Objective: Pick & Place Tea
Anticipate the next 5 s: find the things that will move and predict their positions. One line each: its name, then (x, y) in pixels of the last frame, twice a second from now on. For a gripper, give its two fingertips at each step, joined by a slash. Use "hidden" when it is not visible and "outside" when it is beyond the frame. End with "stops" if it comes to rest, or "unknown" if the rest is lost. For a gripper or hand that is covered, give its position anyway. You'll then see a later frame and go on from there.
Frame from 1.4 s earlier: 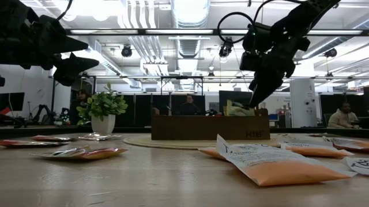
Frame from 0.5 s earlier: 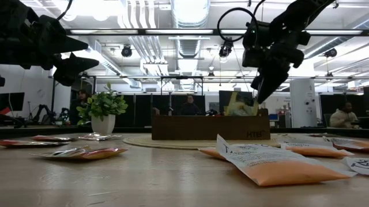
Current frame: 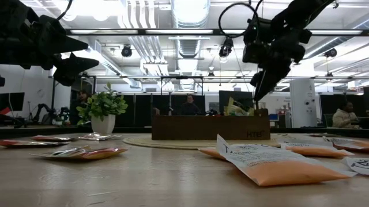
robot's right gripper: (259, 94)/(254, 100) (239, 72)/(232, 82) (236, 106)/(232, 113) (228, 91)/(224, 97) (238, 81)/(237, 85) (247, 92)/(251, 95) (245, 110)/(254, 116) (244, 124)/(255, 130) (243, 129)/(252, 134) (238, 130)/(247, 134) (247, 134)/(248, 134)

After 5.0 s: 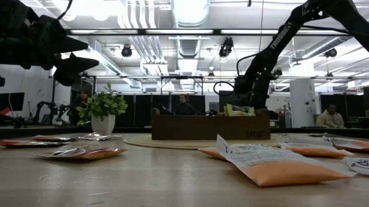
yellow-green tea packet: hidden hidden (238, 74) (239, 81) (241, 96) (243, 110) (239, 108) (240, 111) stops
robot's right gripper: (247, 134)/(248, 134) (247, 112)/(247, 112) (244, 70)/(244, 70) (247, 61)/(247, 61) (246, 83)/(246, 84) (256, 102)/(256, 102) (246, 98)/(246, 98) (258, 108)/(257, 109) (258, 102)/(253, 106) (244, 84)/(238, 90) (247, 86)/(240, 92)

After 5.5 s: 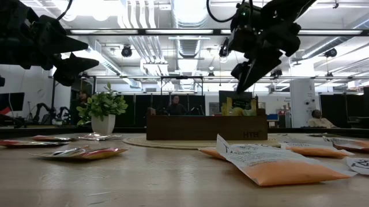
yellow-green tea packet: (273, 135) (273, 135) (273, 135) (273, 135) (273, 135) (273, 135) (273, 135) (273, 135) (273, 135) (274, 121) (272, 90)
robot's right gripper: (245, 86)/(237, 93) (240, 87)/(234, 92) (243, 94)/(236, 99) (239, 87)/(232, 93) (233, 79)/(237, 86) (276, 108)/(286, 113) (283, 128)/(293, 133) (275, 135)/(285, 139) (281, 138)/(282, 139) (280, 119)/(280, 119) (276, 73)/(276, 73)

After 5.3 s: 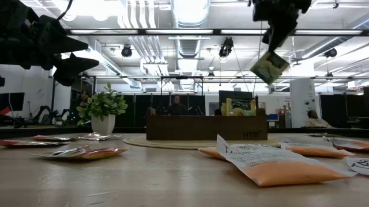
yellow-green tea packet: (270, 67) (259, 78) (247, 89) (239, 94) (239, 106) (238, 99) (240, 100) (242, 102) (242, 103) stops
robot's right gripper: (269, 52)/(269, 52) (252, 59)/(252, 59) (243, 80)/(243, 80) (233, 76)/(233, 76) (238, 89)/(238, 89) (236, 82)/(236, 82) (244, 96)/(244, 96) (240, 88)/(240, 88) (246, 88)/(241, 89) (237, 64)/(228, 70) (240, 71)/(231, 78)

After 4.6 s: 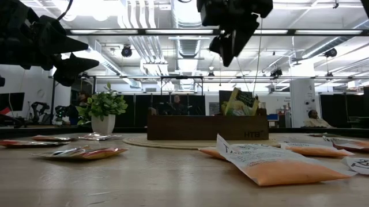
yellow-green tea packet: (240, 106) (240, 106) (240, 106) (243, 102) (245, 99) (242, 104) (237, 98) (244, 102) (242, 103) (241, 105) (240, 106)
robot's right gripper: (235, 58)/(226, 66) (235, 71)/(228, 78) (242, 91)/(238, 95) (241, 88)/(241, 88) (244, 82)/(244, 82) (242, 89)/(242, 89) (237, 82)/(237, 82) (247, 87)/(247, 87) (248, 89)/(248, 89) (248, 88)/(243, 90) (231, 53)/(226, 61)

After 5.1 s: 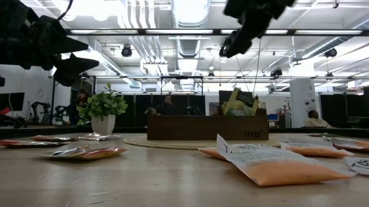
yellow-green tea packet: (240, 106) (240, 106) (240, 105) (241, 99) (243, 94) (244, 102) (243, 109) stops
robot's right gripper: (232, 48)/(226, 56) (256, 90)/(253, 94) (256, 103)/(254, 105) (261, 105)/(261, 105) (260, 88)/(260, 88) (253, 91)/(253, 91) (257, 94)/(254, 96) (258, 82)/(259, 85) (300, 102)/(299, 104) (328, 120)/(320, 120) (326, 132)/(320, 130)

